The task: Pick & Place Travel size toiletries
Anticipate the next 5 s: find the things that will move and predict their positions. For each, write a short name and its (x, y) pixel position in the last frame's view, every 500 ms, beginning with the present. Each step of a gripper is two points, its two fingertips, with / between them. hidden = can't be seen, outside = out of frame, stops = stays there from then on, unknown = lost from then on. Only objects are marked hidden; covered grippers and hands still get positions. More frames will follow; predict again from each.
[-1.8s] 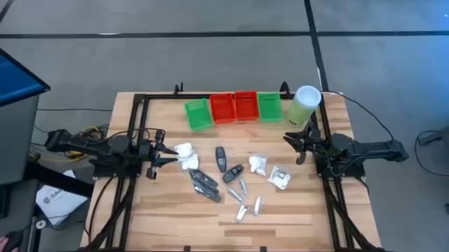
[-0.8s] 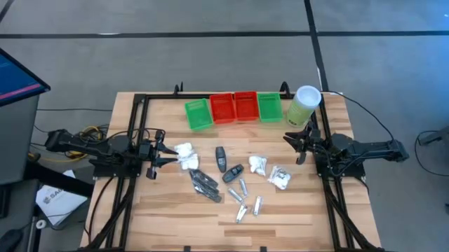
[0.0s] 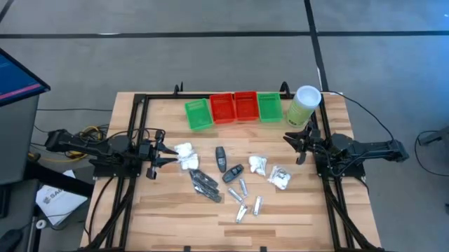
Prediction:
robot's right gripper: (284, 136)/(285, 133) (287, 132)/(288, 129) (277, 141)/(278, 138) (263, 146)/(264, 143) (250, 152)/(254, 145) (251, 154)/(254, 147) (255, 158)/(257, 151) (255, 160)/(257, 152) (255, 162)/(257, 154) (254, 164)/(255, 160) (251, 156)/(251, 156)

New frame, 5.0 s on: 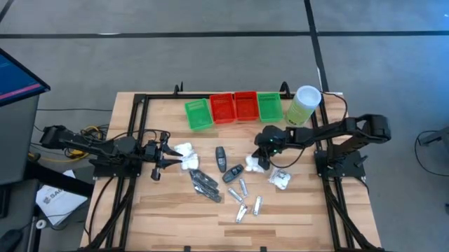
white plastic packet: (255, 164) (249, 139) (245, 119) (245, 106) (245, 99) stops
robot's left gripper: (183, 156)/(182, 161) (183, 156)/(182, 161) (183, 156)/(182, 161) (183, 156)/(182, 161) (183, 156)/(182, 161) (183, 156)/(182, 161) (183, 156)/(182, 161) (183, 156)/(182, 161) (183, 156)/(182, 161) (186, 155)/(186, 159) (192, 162)/(192, 166)
robot's right gripper: (251, 156)/(251, 156) (243, 133)/(243, 133) (247, 112)/(247, 112) (246, 98)/(246, 98) (244, 91)/(244, 91) (243, 92)/(243, 92) (243, 92)/(244, 90) (242, 90)/(244, 86) (241, 94)/(245, 88) (239, 128)/(241, 121) (240, 140)/(243, 133)

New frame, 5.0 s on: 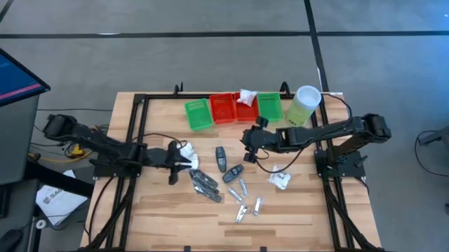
white plastic packet: (184, 150) (184, 150) (185, 151) (190, 151) (195, 151) (200, 151) (206, 151) (211, 149) (215, 150) (214, 150) (214, 145)
robot's left gripper: (192, 162)/(192, 166) (187, 156)/(188, 161) (183, 155)/(185, 162) (182, 155)/(183, 156) (185, 153)/(185, 153) (196, 152)/(196, 152) (202, 151)/(202, 151) (205, 151)/(205, 151) (209, 153)/(209, 153) (209, 150)/(209, 150) (206, 141)/(207, 145)
robot's right gripper: (240, 140)/(243, 133) (241, 139)/(243, 134) (241, 139)/(242, 134) (241, 139)/(242, 134) (240, 139)/(242, 133) (229, 144)/(230, 138) (219, 153)/(220, 143) (216, 154)/(217, 142) (216, 153)/(216, 145) (217, 151)/(217, 151) (217, 147)/(217, 147)

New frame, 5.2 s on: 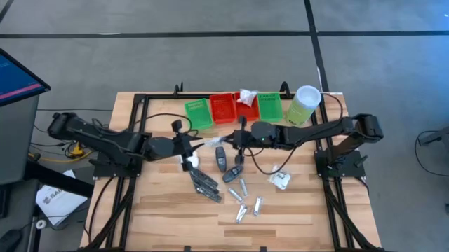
white plastic packet: (215, 142) (226, 112) (237, 101) (243, 97) (244, 100) (245, 102) stops
robot's right gripper: (220, 138)/(220, 138) (231, 110)/(231, 110) (242, 99)/(242, 99) (244, 99)/(244, 99) (245, 99)/(245, 99) (250, 97)/(250, 97) (249, 95)/(254, 92) (246, 96)/(251, 90) (233, 138)/(235, 131) (227, 166)/(227, 157) (226, 169)/(226, 158)

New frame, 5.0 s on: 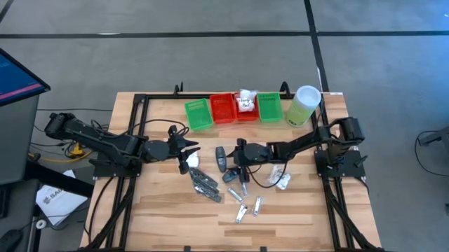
small dark bottle: (233, 174) (233, 174) (233, 174) (233, 173) (232, 173) (233, 172) (236, 154) (242, 128) (251, 119) (259, 113) (266, 108)
robot's right gripper: (226, 169)/(226, 158) (230, 178)/(229, 167) (231, 178)/(229, 167) (231, 182)/(229, 170) (229, 183)/(227, 172) (227, 180)/(226, 172) (227, 157)/(227, 148) (234, 132)/(236, 124) (242, 119)/(246, 113) (255, 109)/(261, 105) (258, 102)/(265, 99)

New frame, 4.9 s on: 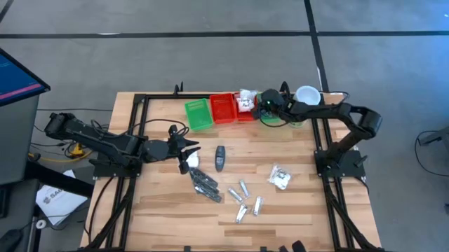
robot's right gripper: (257, 103)/(264, 100) (260, 101)/(267, 98) (255, 100)/(264, 96) (231, 125)/(236, 118) (226, 148)/(229, 140) (225, 153)/(224, 142) (225, 152)/(220, 145) (222, 160)/(215, 154) (224, 159)/(215, 152) stops

